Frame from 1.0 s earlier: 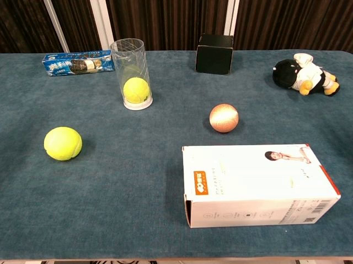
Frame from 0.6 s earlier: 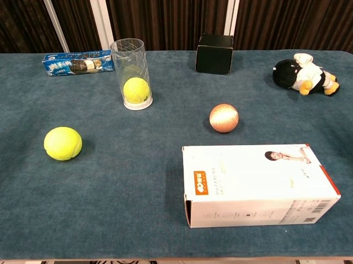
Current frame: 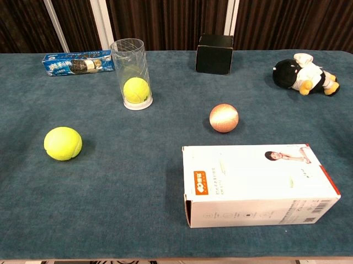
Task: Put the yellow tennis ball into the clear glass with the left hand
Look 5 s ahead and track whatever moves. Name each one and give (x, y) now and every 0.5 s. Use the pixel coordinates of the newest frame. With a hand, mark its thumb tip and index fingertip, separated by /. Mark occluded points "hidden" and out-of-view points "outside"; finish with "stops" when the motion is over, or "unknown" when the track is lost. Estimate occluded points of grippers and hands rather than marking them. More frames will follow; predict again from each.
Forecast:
yellow tennis ball: (63, 144) (63, 144) (63, 144) (63, 144) (63, 144) (62, 144) (59, 144) (59, 85) (92, 28) (118, 24) (128, 55)
left robot hand: outside outside (2, 131)/(52, 73) (30, 153)/(77, 102) (43, 164)/(84, 122) (50, 166)/(84, 133) (49, 162)/(77, 135) (54, 105)/(77, 75) (90, 48)/(107, 17) (114, 34)/(129, 6) (119, 43)/(134, 14)

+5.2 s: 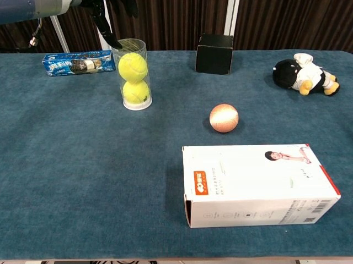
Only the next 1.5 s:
left robot hand: (121, 47)/(136, 16) (95, 17)/(108, 0) outside outside

